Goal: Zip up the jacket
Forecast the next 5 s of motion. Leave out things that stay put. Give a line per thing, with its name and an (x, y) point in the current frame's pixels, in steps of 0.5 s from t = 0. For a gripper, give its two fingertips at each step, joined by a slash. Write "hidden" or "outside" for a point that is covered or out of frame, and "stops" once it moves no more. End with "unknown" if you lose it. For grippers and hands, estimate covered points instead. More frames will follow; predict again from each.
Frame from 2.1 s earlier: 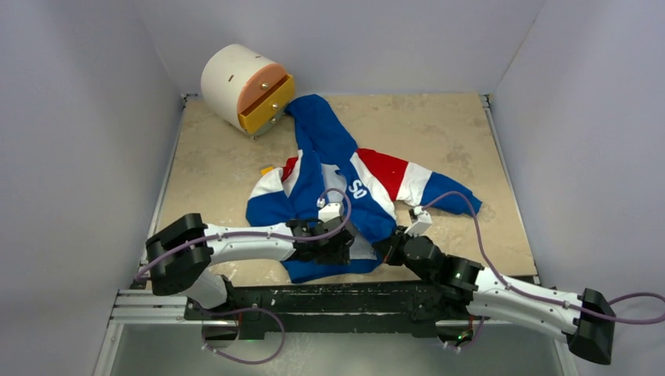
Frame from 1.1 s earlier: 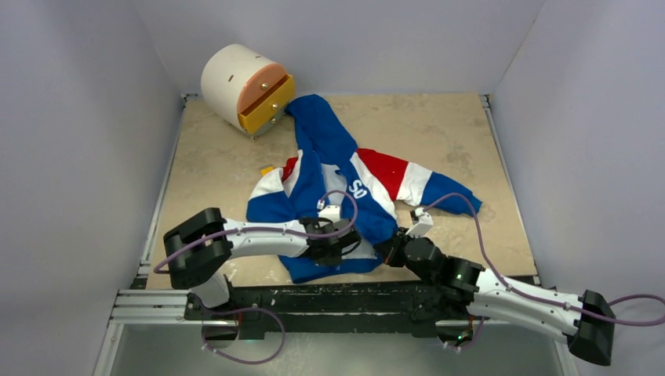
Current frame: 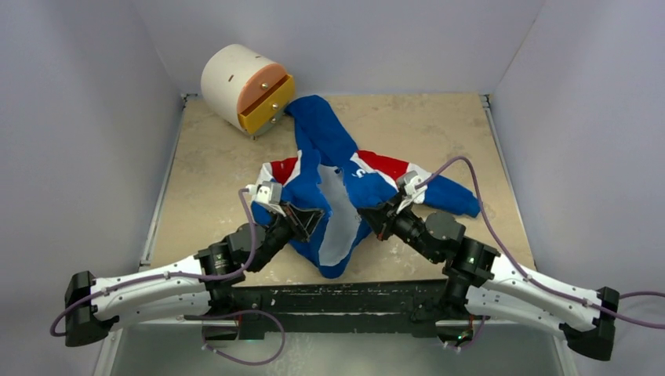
robot's left gripper: (322, 209)/(323, 209) (317, 200)/(318, 201) (322, 205)/(323, 206) (328, 210)/(328, 211) (326, 204)/(327, 206) (327, 199)/(328, 200) (330, 197)/(331, 198) (334, 198)/(335, 199) (337, 200)/(337, 201) (338, 202)/(339, 203) (340, 207)/(341, 208)
robot's right gripper: (358, 208)/(358, 208) (357, 192)/(357, 192) (356, 200)/(356, 200) (355, 202)/(355, 202) (354, 199)/(354, 199) stops

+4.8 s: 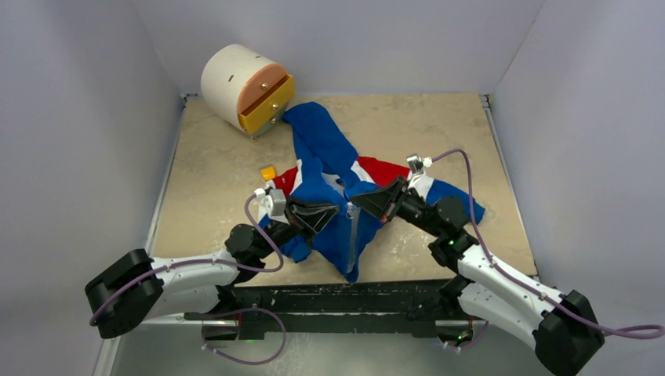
blue, red and white jacket: (347, 193) (347, 194) (347, 195) (347, 196) (347, 196) (344, 193) (338, 186) (345, 177) (353, 170) (356, 171) (359, 172)
robot's left gripper: (340, 205)/(340, 206) (343, 211)/(343, 212) (351, 215)/(352, 216) (354, 218)/(354, 219) (356, 218)/(356, 219) (356, 213)/(356, 214) (353, 156)/(354, 157) (351, 110)/(351, 111) (356, 202)/(357, 203) (362, 241)/(362, 242) (361, 247)/(361, 248)
robot's right gripper: (351, 196)/(351, 196) (352, 199)/(352, 199) (354, 199)/(354, 199) (358, 199)/(358, 199) (359, 200)/(359, 200) (357, 195)/(357, 195) (343, 142)/(343, 142) (341, 97)/(341, 97) (355, 185)/(355, 185) (364, 224)/(364, 224) (372, 230)/(373, 230)

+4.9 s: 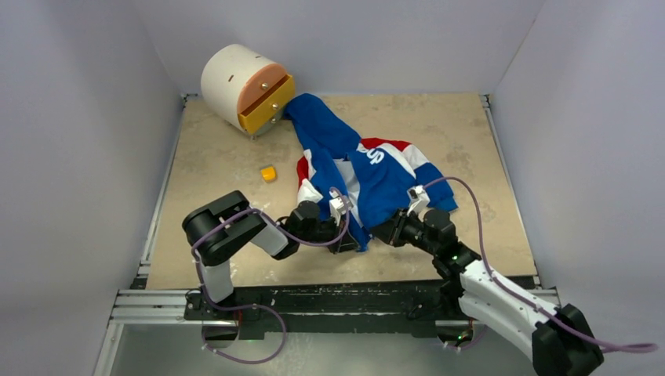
robot's left gripper: (361, 247)/(361, 248) (358, 241)/(358, 242) (350, 231)/(350, 232) (346, 236)/(347, 236) (346, 241)/(346, 241) (347, 241)/(347, 242) (347, 242)/(348, 242) (349, 241)/(349, 241) (349, 242)/(350, 242) (346, 244)/(346, 244) (348, 228)/(348, 229)
robot's right gripper: (370, 229)/(372, 229) (373, 232)/(373, 232) (370, 225)/(370, 225) (371, 232)/(371, 232) (373, 241)/(373, 241) (368, 241)/(371, 241) (362, 240)/(369, 240) (360, 240)/(365, 240) (361, 239)/(361, 239) (362, 228)/(362, 228) (363, 227)/(363, 227)

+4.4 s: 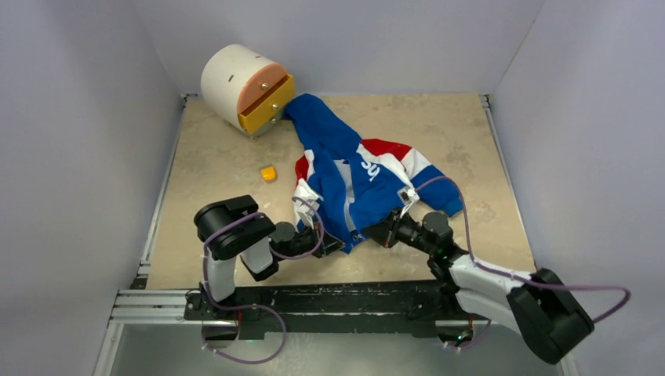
robot's left gripper: (346, 244)/(346, 244) (348, 230)/(348, 230) (350, 220)/(350, 220) (350, 217)/(351, 218) (352, 218)/(353, 219) (353, 220)/(353, 220) (354, 220)/(355, 221) (355, 221)/(355, 222) (354, 218)/(354, 219) stops
robot's right gripper: (361, 229)/(361, 229) (363, 229)/(363, 229) (363, 221)/(363, 221) (366, 216)/(366, 216) (365, 216)/(365, 216) (366, 214)/(366, 214) (366, 213)/(366, 213) (365, 209)/(365, 209) (365, 209)/(365, 209) (362, 214)/(363, 213) (362, 217)/(362, 216)

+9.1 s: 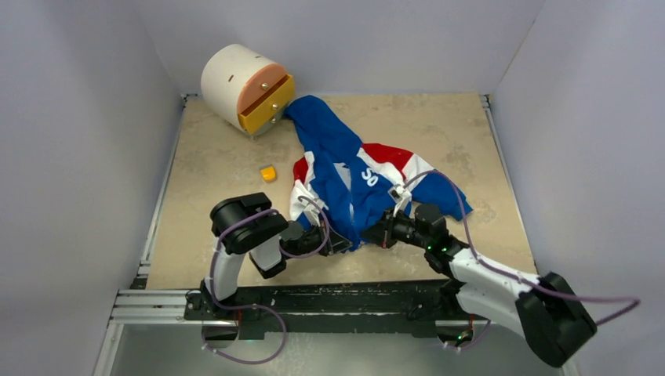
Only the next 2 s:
robot's left gripper: (353, 243)/(353, 243) (349, 240)/(350, 240) (350, 222)/(350, 223) (347, 214)/(348, 215) (348, 214)/(349, 215)
robot's right gripper: (360, 233)/(360, 233) (367, 230)/(367, 230) (369, 217)/(369, 217) stops

